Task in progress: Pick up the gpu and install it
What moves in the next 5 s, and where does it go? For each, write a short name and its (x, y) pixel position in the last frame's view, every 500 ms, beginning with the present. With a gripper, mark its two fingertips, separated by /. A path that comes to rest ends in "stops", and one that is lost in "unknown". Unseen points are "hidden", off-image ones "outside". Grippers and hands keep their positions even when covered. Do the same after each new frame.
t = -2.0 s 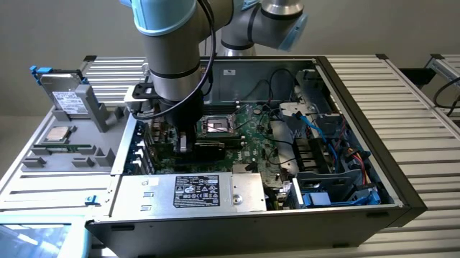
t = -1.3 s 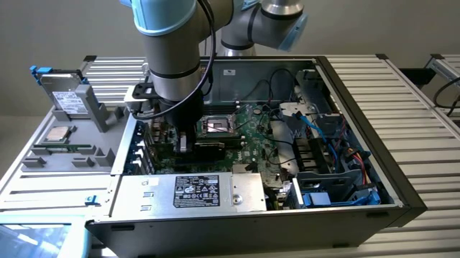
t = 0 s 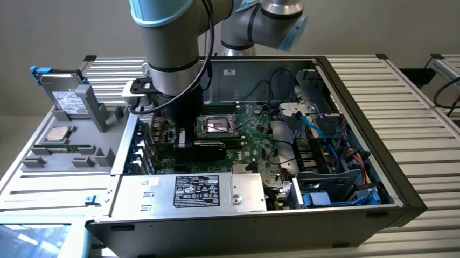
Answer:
gripper: (193, 146)/(192, 160) (192, 139)/(191, 154) (192, 134)/(190, 149) (192, 134)/(191, 149) (192, 134)/(191, 149) (192, 134)/(190, 149) (192, 137)/(191, 146) (193, 140)/(193, 142) (192, 138)/(192, 139) (188, 139)/(188, 140) (188, 142)/(188, 142)

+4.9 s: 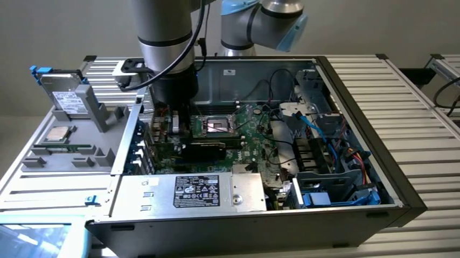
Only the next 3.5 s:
gripper: (188, 141)/(188, 142) (188, 144)/(188, 144) (187, 140)/(187, 141) (192, 138)/(192, 138) (197, 138)/(197, 139) (200, 140)/(200, 141) stops

